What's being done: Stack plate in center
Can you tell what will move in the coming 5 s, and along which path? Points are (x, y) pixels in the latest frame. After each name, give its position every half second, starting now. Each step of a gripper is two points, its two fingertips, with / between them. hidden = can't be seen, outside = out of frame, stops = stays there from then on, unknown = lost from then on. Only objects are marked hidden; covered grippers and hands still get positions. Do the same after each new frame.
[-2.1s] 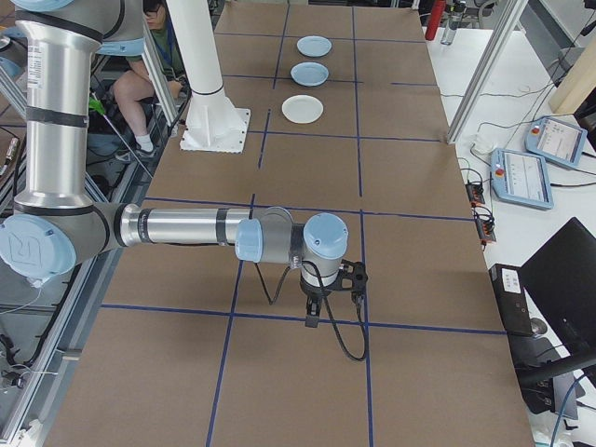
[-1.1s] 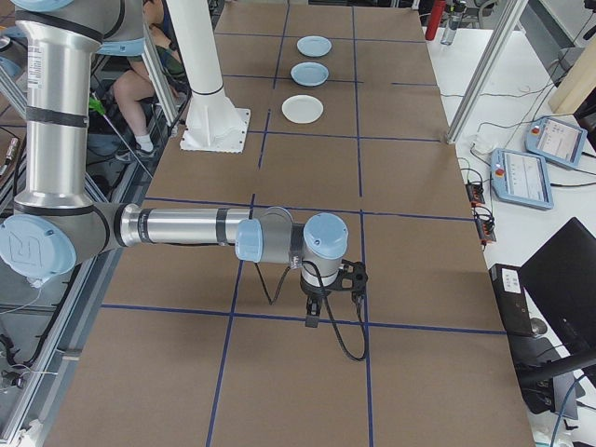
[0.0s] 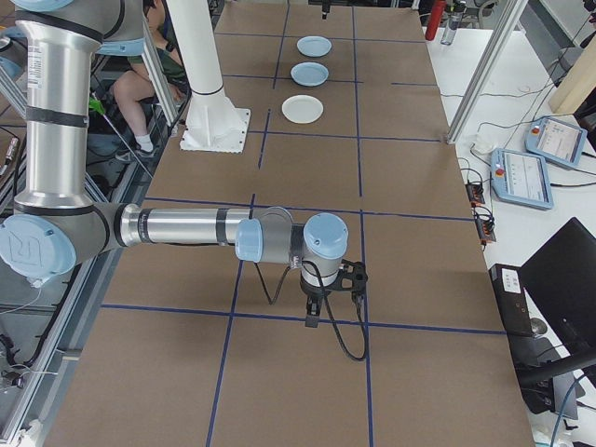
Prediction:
light blue plate: (314, 46) (314, 46) (314, 46) (314, 46) (316, 45) (319, 44) (321, 44) (317, 53) (313, 63) (310, 69) (309, 73)
left gripper: (324, 20)/(324, 17) (321, 27)/(321, 24) (319, 34)/(319, 31) (316, 41)/(316, 38) (317, 39)/(317, 37) (319, 37)/(319, 35) (320, 36)/(320, 34) (316, 44)/(316, 42) (312, 54)/(312, 52) (309, 58)/(309, 56) (310, 59)/(310, 56)

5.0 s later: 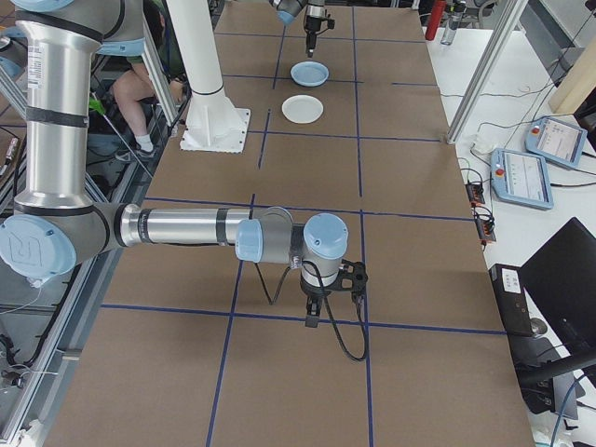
white plate: (302, 109) (302, 109) (302, 109) (302, 109) (302, 109) (302, 109) (301, 107) (301, 105) (300, 103) (304, 83) (307, 69)
left gripper: (310, 58)/(310, 55) (308, 70)/(308, 66) (307, 81)/(307, 78) (304, 92)/(304, 88) (300, 98)/(300, 94) (298, 99)/(298, 96) (297, 97)/(297, 95) (296, 94)/(296, 92) (295, 91)/(295, 89) (301, 71)/(301, 69) (306, 57)/(306, 56)

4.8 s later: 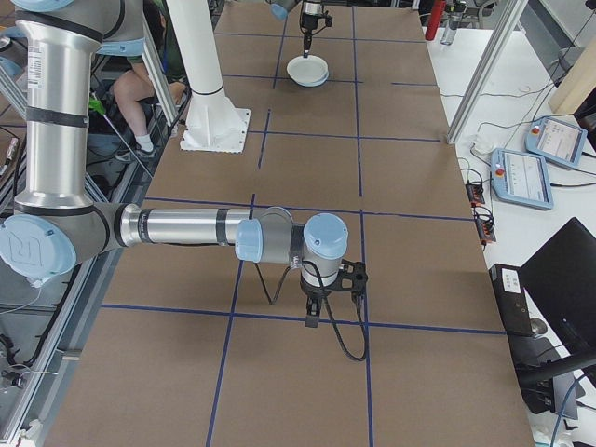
left gripper: (305, 58)/(305, 56) (307, 57)/(307, 55) (308, 56)/(308, 54) (309, 56)/(309, 54) (311, 56)/(311, 53) (317, 40)/(317, 38) (324, 22)/(324, 20) (328, 11)/(328, 8) outside outside outside

